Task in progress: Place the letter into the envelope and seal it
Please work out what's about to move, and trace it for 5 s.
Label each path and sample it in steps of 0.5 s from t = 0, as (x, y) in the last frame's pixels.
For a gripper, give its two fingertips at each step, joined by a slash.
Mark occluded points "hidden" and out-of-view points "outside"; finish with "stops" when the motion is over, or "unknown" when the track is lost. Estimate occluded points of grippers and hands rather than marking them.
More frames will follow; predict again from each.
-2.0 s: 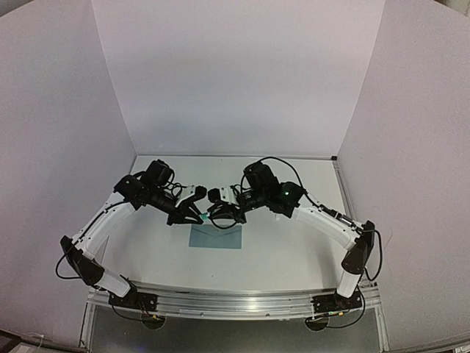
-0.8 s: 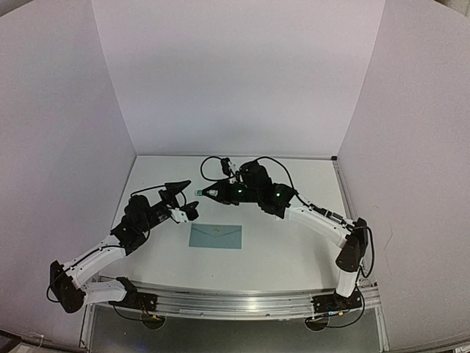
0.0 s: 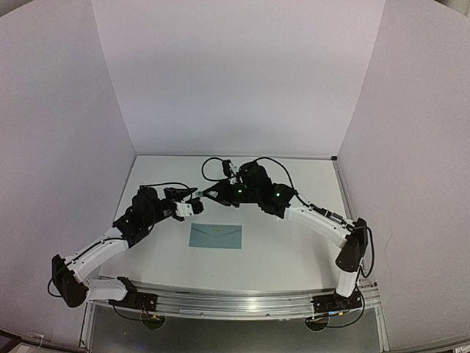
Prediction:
green and white glue stick: (206, 194) (207, 195) (207, 195) (206, 196) (206, 199) (202, 215) (200, 223) (202, 213) (206, 199) (203, 199) (201, 204)
left gripper: (198, 189)/(200, 198) (198, 192)/(200, 198) (198, 192)/(200, 198) (200, 191)/(201, 199) (198, 195)/(200, 202) (196, 213)/(196, 221) (193, 222)/(193, 231) (191, 211)/(193, 228) (189, 197)/(194, 223) (190, 195)/(194, 213) (192, 200)/(195, 210)
right gripper: (203, 195)/(203, 192) (203, 196)/(203, 192) (203, 196)/(203, 192) (203, 196)/(203, 193) (202, 201)/(201, 197) (200, 218)/(200, 211) (199, 227)/(197, 220) (200, 216)/(200, 209) (201, 202)/(203, 196) (198, 201)/(199, 197) (197, 207)/(197, 202)

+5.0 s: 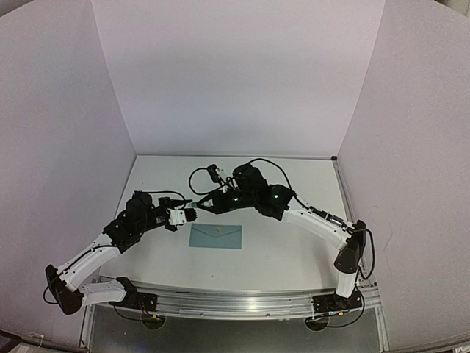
green and white glue stick: (201, 204) (200, 205) (200, 208) (200, 220) (203, 216) (203, 210) (201, 210) (198, 208) (196, 204) stops
left gripper: (192, 200)/(195, 210) (193, 202)/(195, 209) (195, 206)/(196, 213) (195, 215)/(196, 226) (193, 212)/(196, 233) (196, 206)/(198, 219) (198, 206)/(200, 214) (197, 209)/(201, 215) stops
right gripper: (197, 207)/(197, 202) (196, 207)/(196, 203) (197, 212)/(197, 207) (198, 223)/(198, 217) (199, 220)/(200, 214) (199, 213)/(199, 208) (198, 213)/(198, 207) (228, 194)/(223, 184) (261, 198)/(272, 196) (271, 212)/(287, 212) (273, 217)/(283, 217)

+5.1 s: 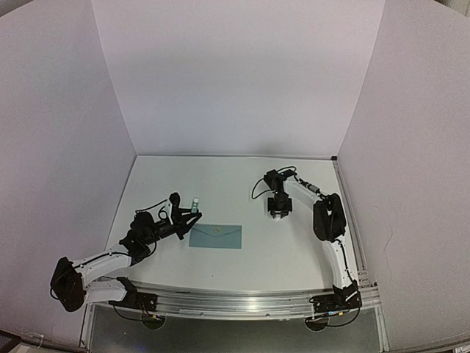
green and white glue stick: (195, 206) (196, 207) (203, 222) (207, 233) stops
white glue stick cap: (278, 216) (277, 216) (237, 203) (220, 213) (216, 228) (216, 229) stops
left gripper: (197, 210)/(202, 215) (198, 211)/(203, 215) (202, 223)/(205, 231) (203, 234)/(207, 241) stops
right gripper: (273, 218)/(282, 218) (273, 218)/(280, 218) (237, 203)/(234, 200) (221, 213)/(216, 210) (218, 227)/(213, 224) (217, 228)/(212, 225) stops

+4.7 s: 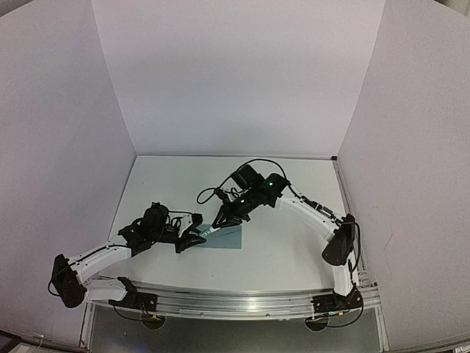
green and white glue stick: (207, 232) (207, 230) (209, 230) (207, 227) (208, 222) (227, 216) (256, 211) (256, 215) stops
white glue stick cap: (215, 229) (212, 226) (213, 227) (210, 224) (211, 218) (230, 213) (257, 208) (256, 211) stops
left gripper: (203, 232)/(206, 240) (204, 231)/(209, 238) (206, 232)/(210, 238) (204, 229)/(209, 235) (205, 222)/(211, 229) (199, 217)/(211, 229) (191, 214)/(210, 230) (190, 215)/(209, 231) (190, 215)/(209, 231) (190, 215)/(209, 230) (175, 207)/(195, 217)
right gripper: (217, 228)/(212, 226) (214, 225)/(209, 223) (214, 227)/(210, 224) (211, 223)/(207, 221) (207, 224)/(202, 220) (228, 219)/(222, 216) (258, 213)/(251, 213) (259, 217)/(252, 217) (261, 218)/(251, 218) (260, 215)/(246, 216) (268, 198)/(250, 199)

